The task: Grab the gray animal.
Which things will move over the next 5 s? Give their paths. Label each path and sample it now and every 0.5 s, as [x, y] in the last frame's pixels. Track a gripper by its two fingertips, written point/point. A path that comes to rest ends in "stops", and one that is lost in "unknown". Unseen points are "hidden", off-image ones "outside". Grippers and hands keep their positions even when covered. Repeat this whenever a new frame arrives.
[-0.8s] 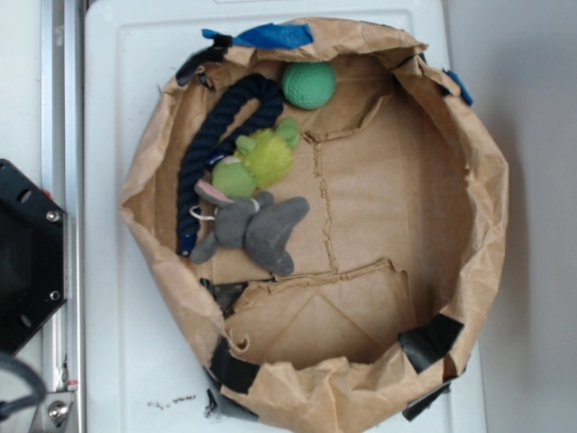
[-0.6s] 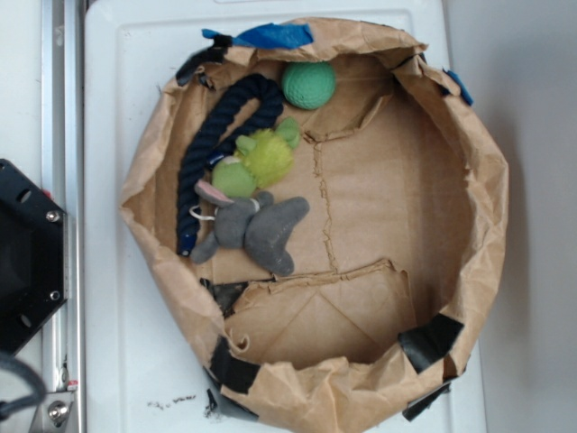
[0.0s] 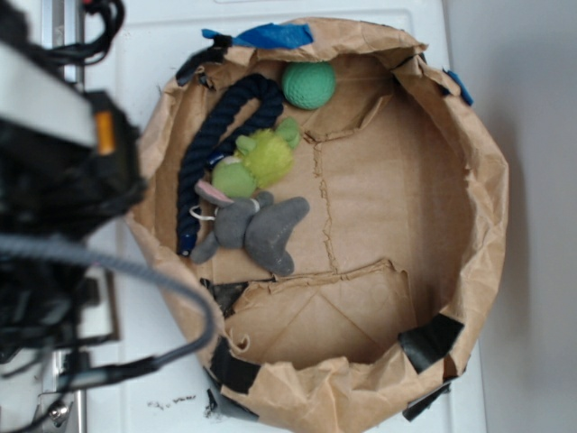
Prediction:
gray plush elephant: [252, 230] [252, 230] [252, 230] [252, 230] [252, 230] [252, 230] [252, 230] [252, 230] [256, 232] [266, 232] [272, 229]
robot's right gripper: [100, 173]/[104, 306] [114, 168]/[132, 298] [257, 173]/[252, 293] [325, 186]/[287, 279] [302, 173]/[260, 249] [296, 172]/[254, 248] [294, 195]/[241, 258] [297, 209]/[241, 268] [305, 215]/[253, 274] [308, 225]/[269, 271] [314, 225]/[281, 268]

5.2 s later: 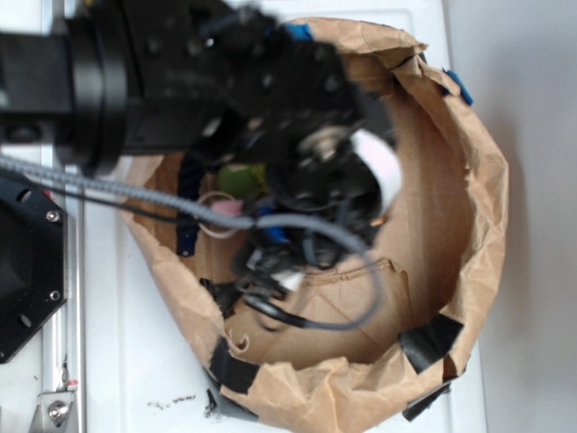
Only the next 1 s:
gray plush elephant: [288, 234] [311, 241] [311, 244]
robot's right gripper: [331, 227]/[302, 278] [331, 232]/[330, 301] [318, 195]/[332, 265]

